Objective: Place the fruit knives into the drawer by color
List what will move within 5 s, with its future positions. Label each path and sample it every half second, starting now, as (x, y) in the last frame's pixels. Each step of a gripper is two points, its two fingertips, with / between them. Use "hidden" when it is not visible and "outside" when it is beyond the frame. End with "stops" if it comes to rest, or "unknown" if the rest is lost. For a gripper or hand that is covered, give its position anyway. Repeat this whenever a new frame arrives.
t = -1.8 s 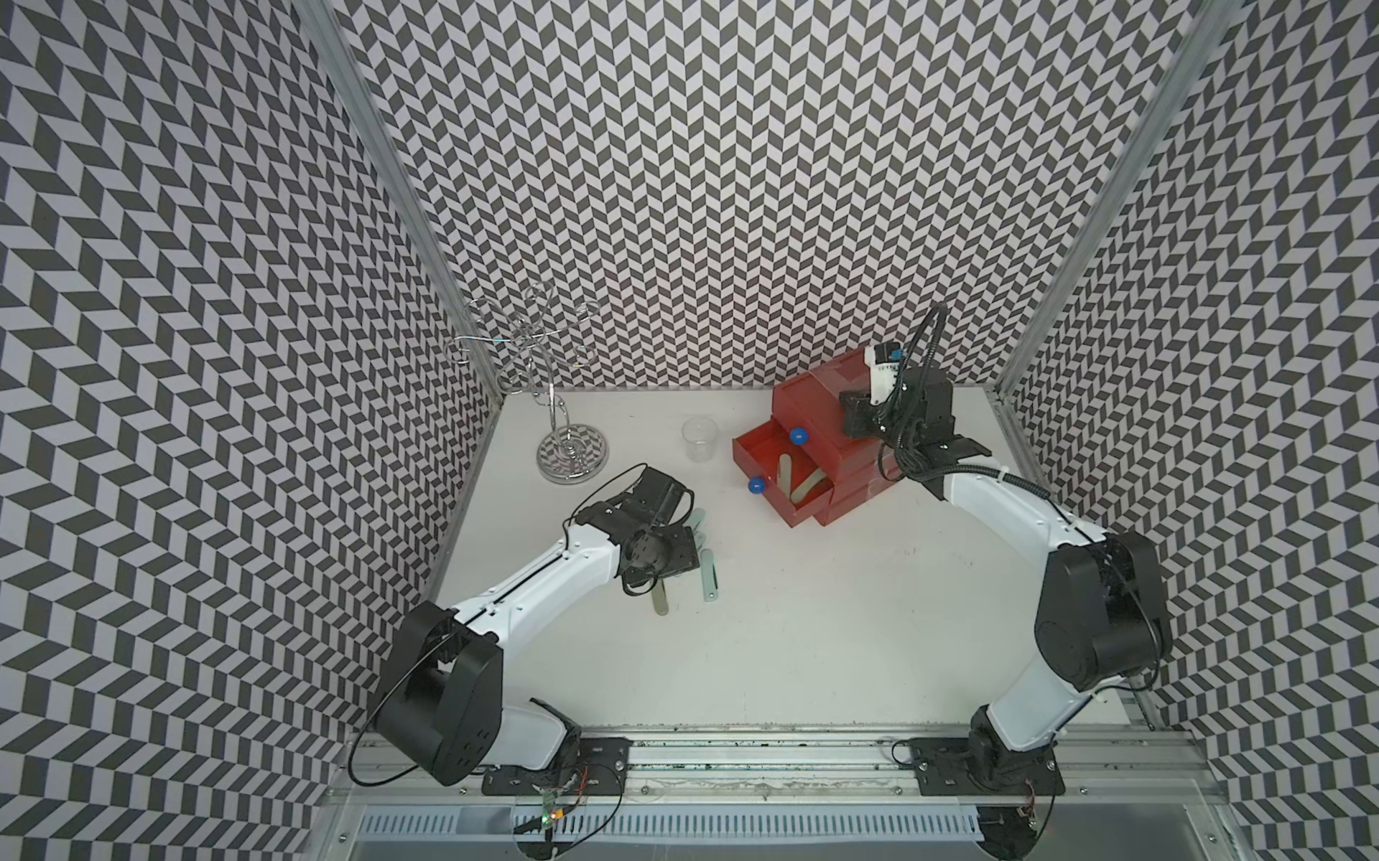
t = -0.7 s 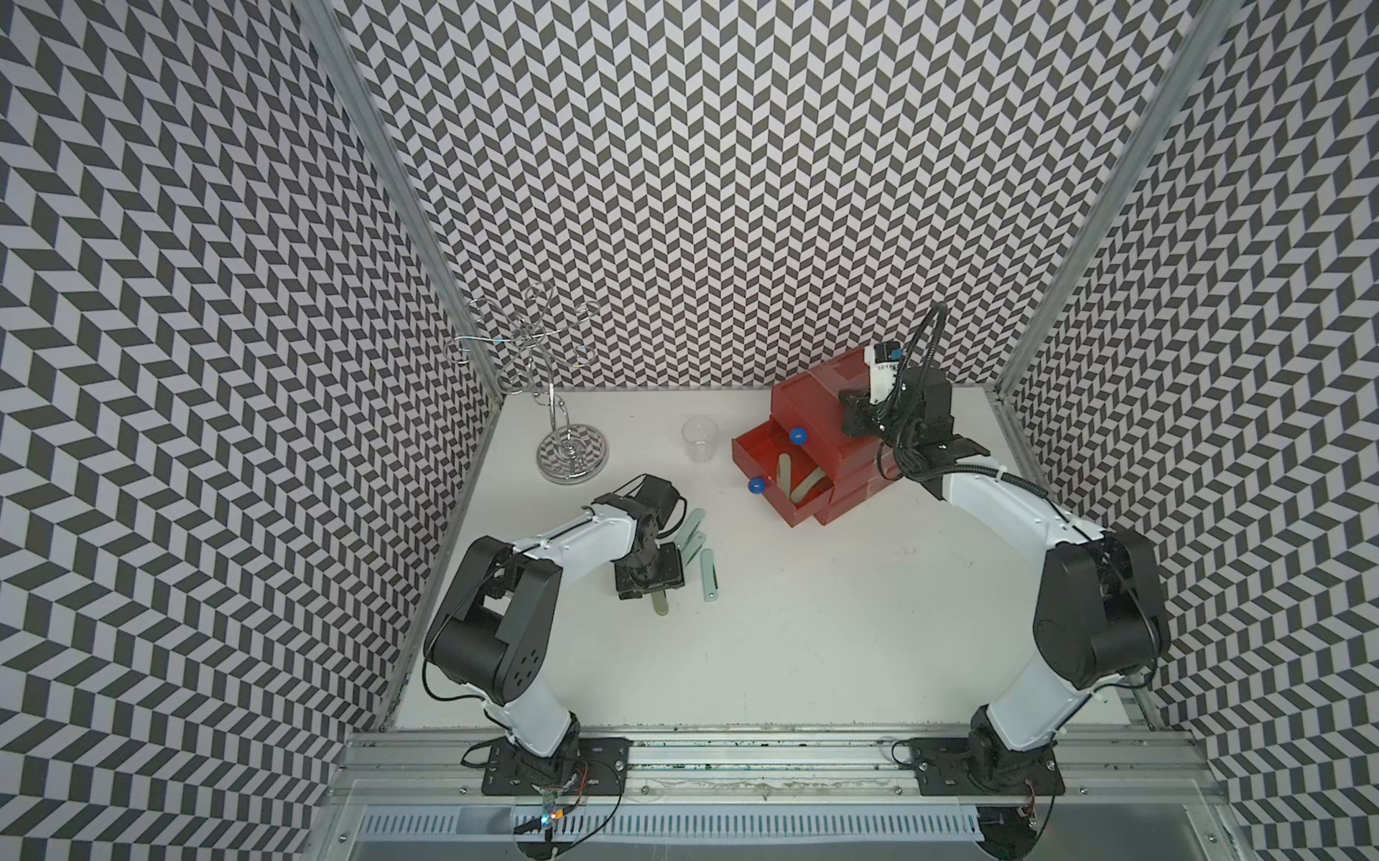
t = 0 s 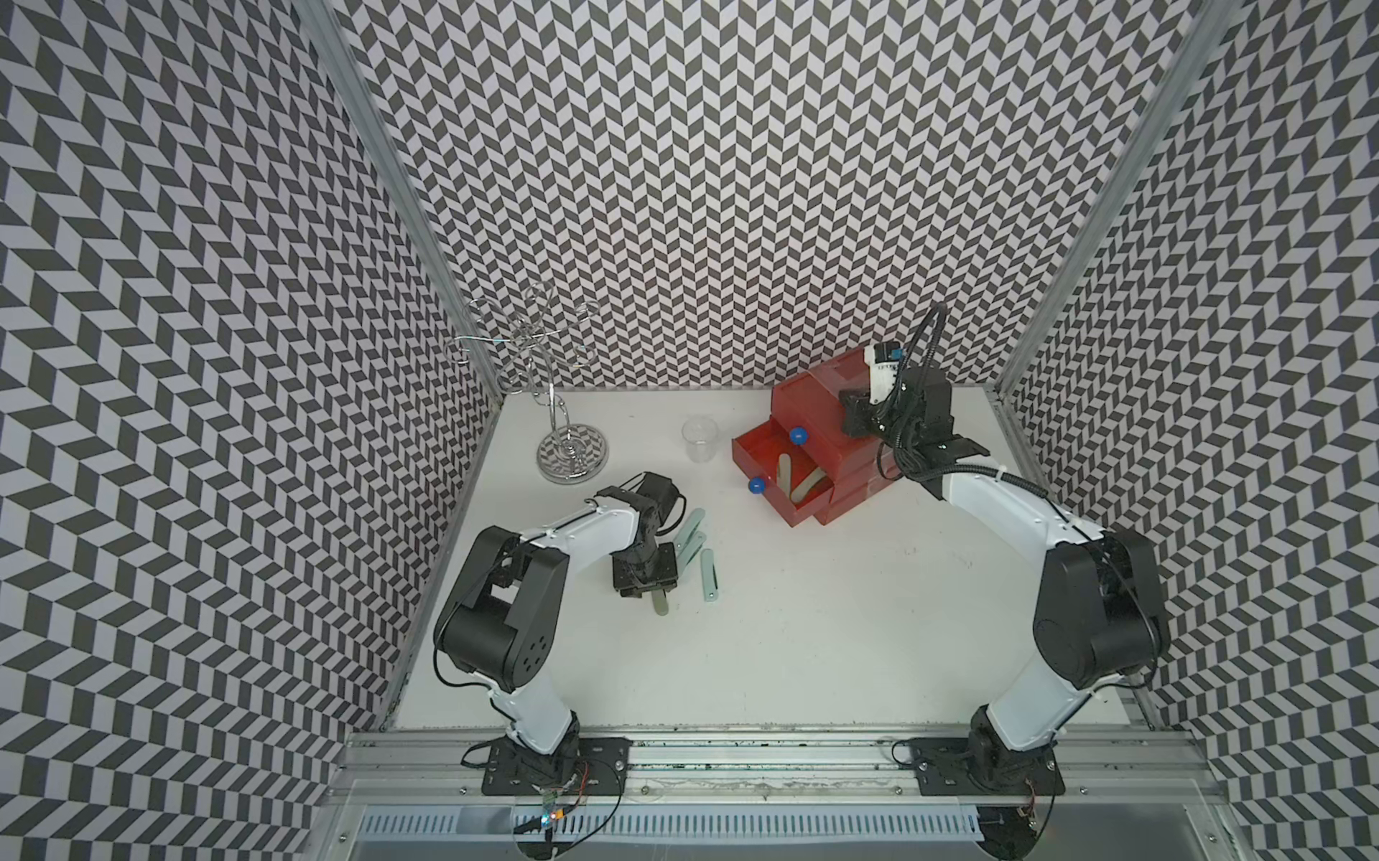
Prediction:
olive green fruit knife: (657, 590) (657, 590) (657, 590) (676, 553) (699, 505) (736, 447) (770, 454) (774, 454) (779, 454) (789, 456) (791, 456)
left gripper: (638, 594)/(666, 590) (649, 592)/(666, 590) (651, 592)/(664, 590) (671, 555)/(682, 550) (696, 508)/(706, 501) (735, 453)/(743, 444) (763, 456)/(772, 448) (768, 456)/(777, 448) (773, 456)/(782, 448) (776, 460)/(783, 444) (757, 465)/(763, 449)

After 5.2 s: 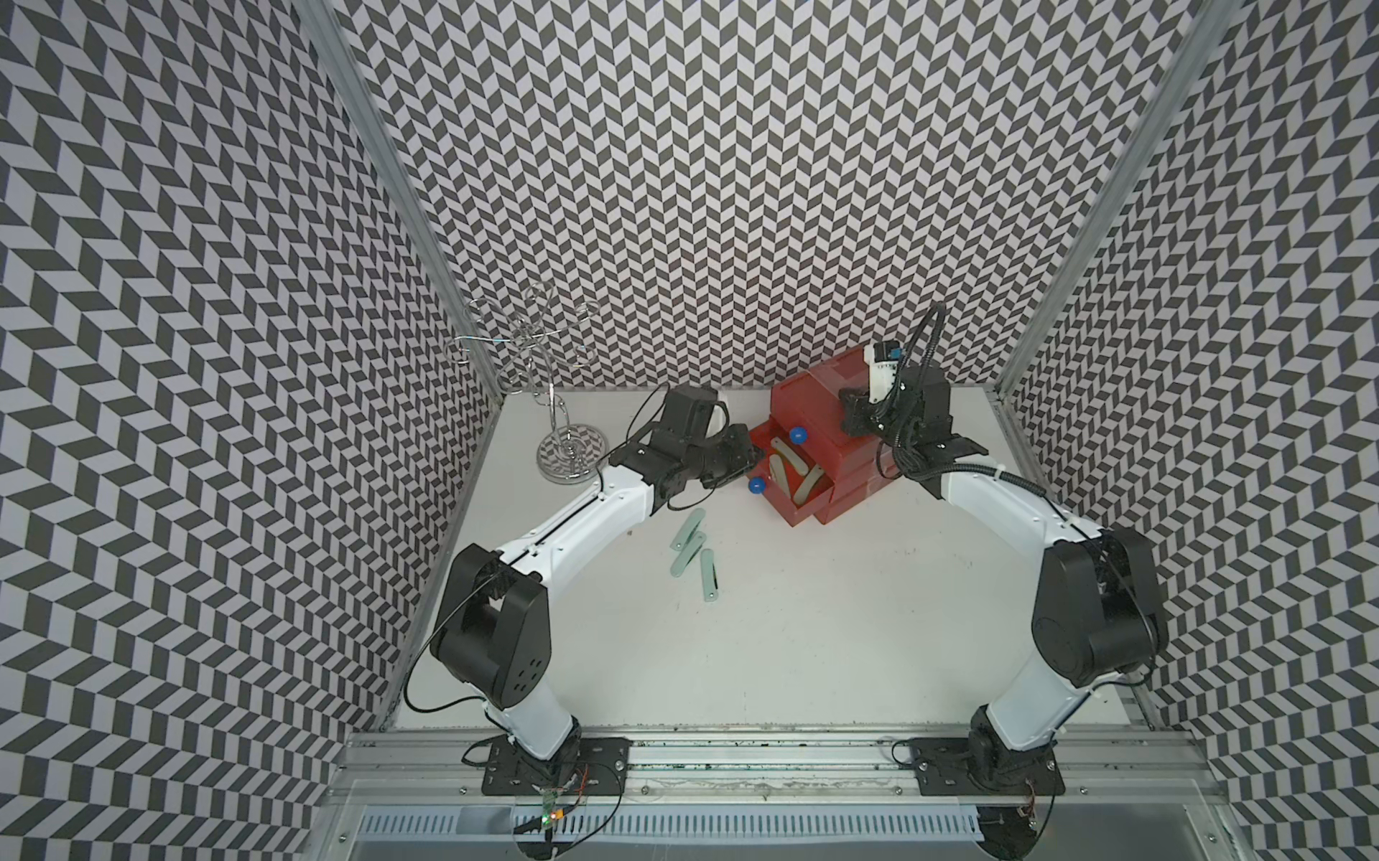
red drawer with blue knob: (789, 469) (789, 469) (791, 469) (808, 459) (821, 451) stops
left gripper: (748, 467)/(754, 452) (754, 493)/(761, 480) (765, 495)/(769, 484) (783, 481)/(787, 470) (798, 472)/(802, 461) (804, 470)/(807, 459) (796, 476)/(800, 464) (783, 488)/(788, 474) stops

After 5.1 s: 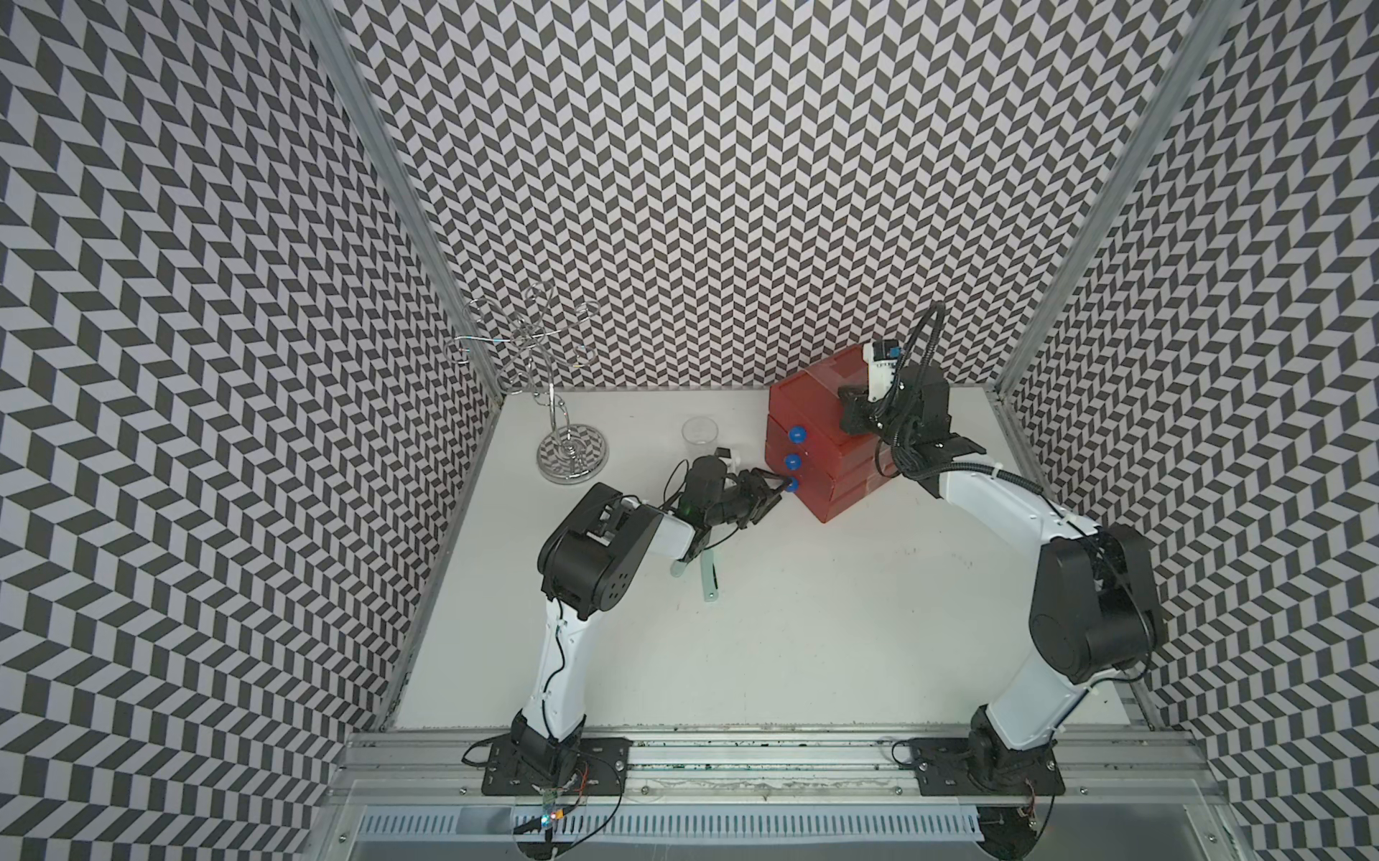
red drawer with blue knob: (821, 471) (821, 471) (821, 471) (821, 471) (821, 471) (802, 483) (783, 494) stops
left gripper: (782, 495)/(786, 478) (782, 499)/(789, 480) (786, 493)/(791, 478) (789, 491)/(791, 480) (789, 491)/(791, 480) (770, 503)/(772, 492) (752, 517)/(756, 503) (748, 519)/(753, 502) (739, 521)/(746, 504) (722, 537)/(734, 522) (711, 556)/(731, 546)

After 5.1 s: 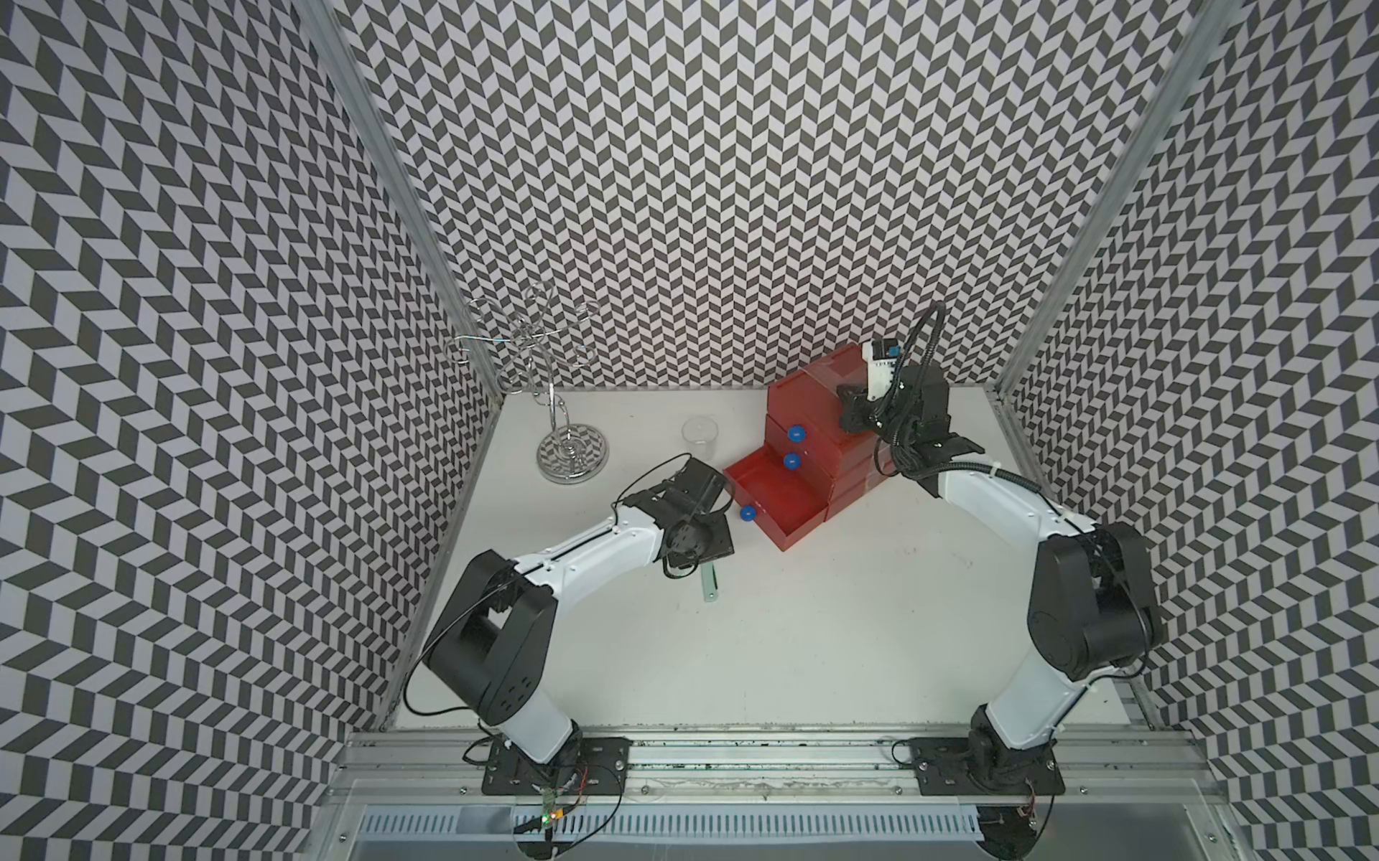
mint green fruit knife: (709, 575) (709, 575) (709, 575) (709, 575) (709, 575) (707, 575) (714, 561) (730, 530) (753, 496) (771, 486) (773, 495)
left gripper: (709, 560)/(730, 551) (700, 581)/(728, 579) (698, 583)/(725, 581) (698, 581)/(721, 580) (700, 579)/(718, 579) (700, 579)/(716, 579) (708, 567)/(723, 565) (724, 537)/(739, 534) (749, 502)/(761, 497) (767, 493)/(778, 486) (769, 499)/(780, 493)

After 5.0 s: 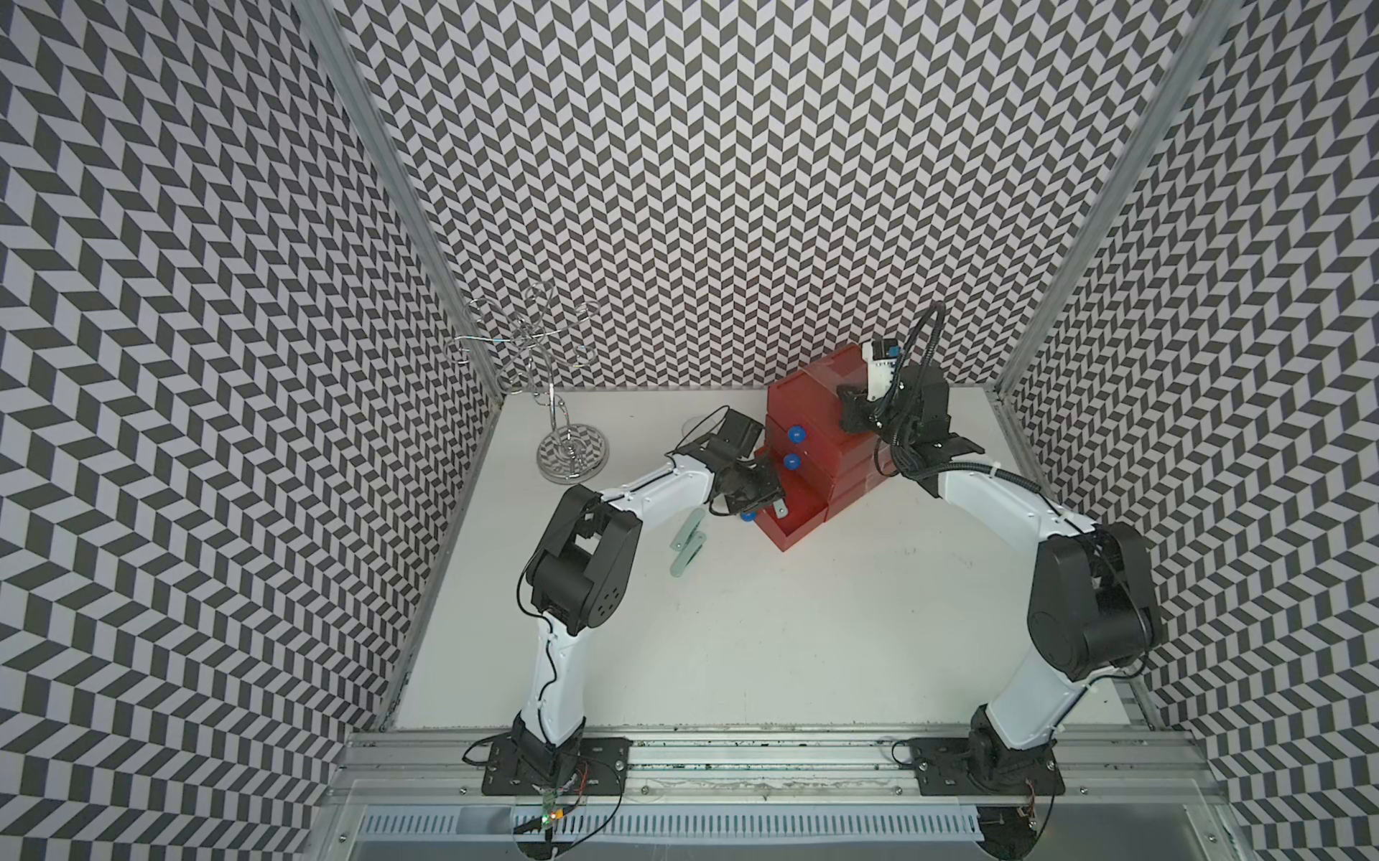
mint green fruit knife: (773, 495) (791, 497) (808, 499) stops
left gripper: (769, 499)/(780, 493) (767, 499)/(781, 491) (765, 499)/(782, 489) (728, 482)/(745, 476) (684, 548)/(707, 550) (676, 562)/(698, 567) (679, 562)/(699, 566) (684, 558)/(701, 561) (687, 555)/(702, 557) (689, 554)/(705, 556) (696, 548)/(711, 550)

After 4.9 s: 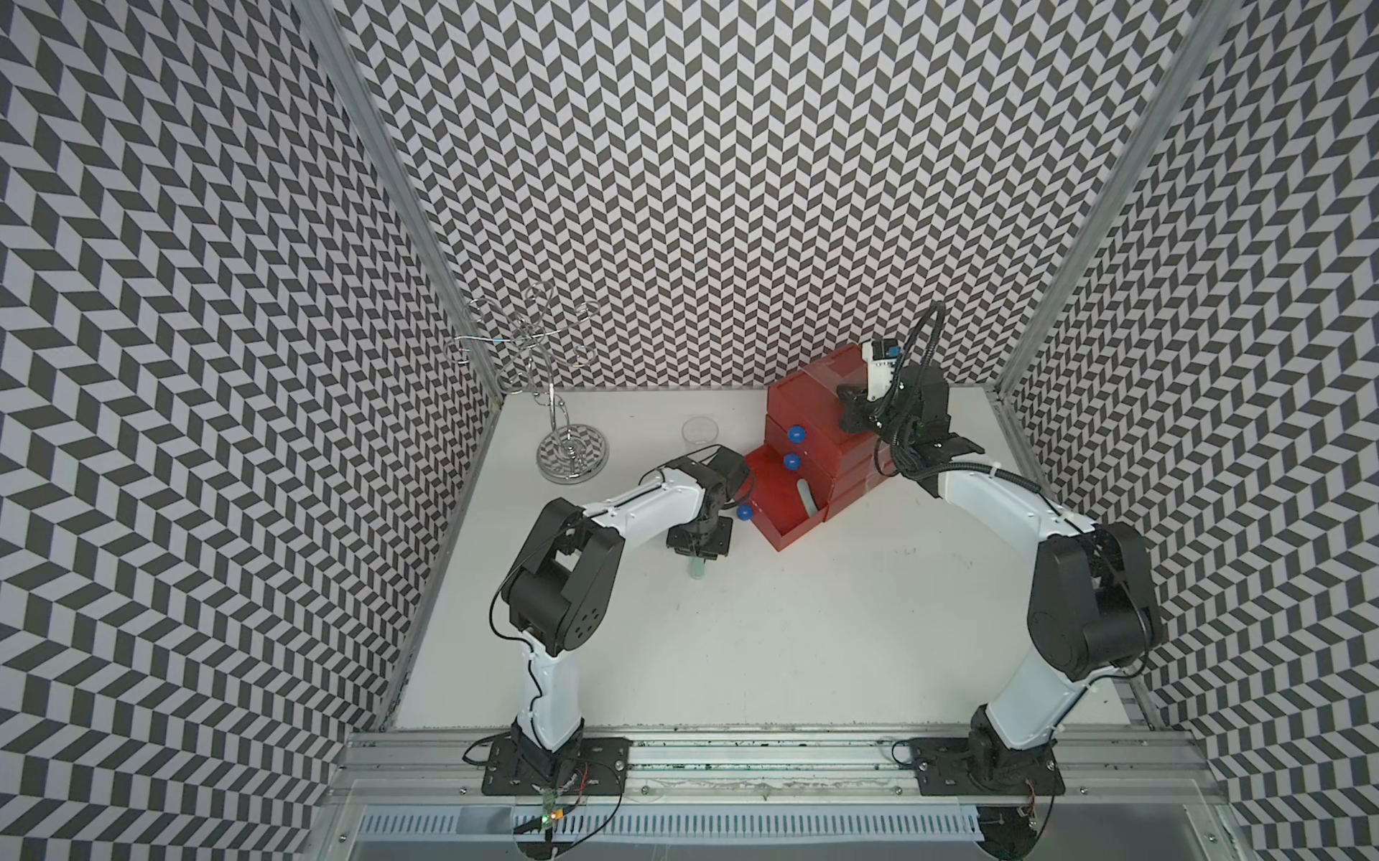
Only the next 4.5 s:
mint green fruit knife: (698, 551) (717, 523) (749, 495) (767, 489) (769, 495) (769, 497) (774, 509) stops
left gripper: (692, 553)/(707, 555) (711, 527)/(726, 527) (744, 501)/(757, 498) (761, 493)/(773, 488) (763, 498)/(776, 492) (763, 499)/(776, 495) (758, 498)/(776, 489) (729, 499)/(749, 492) (679, 521)/(701, 519) (669, 535)/(690, 537)

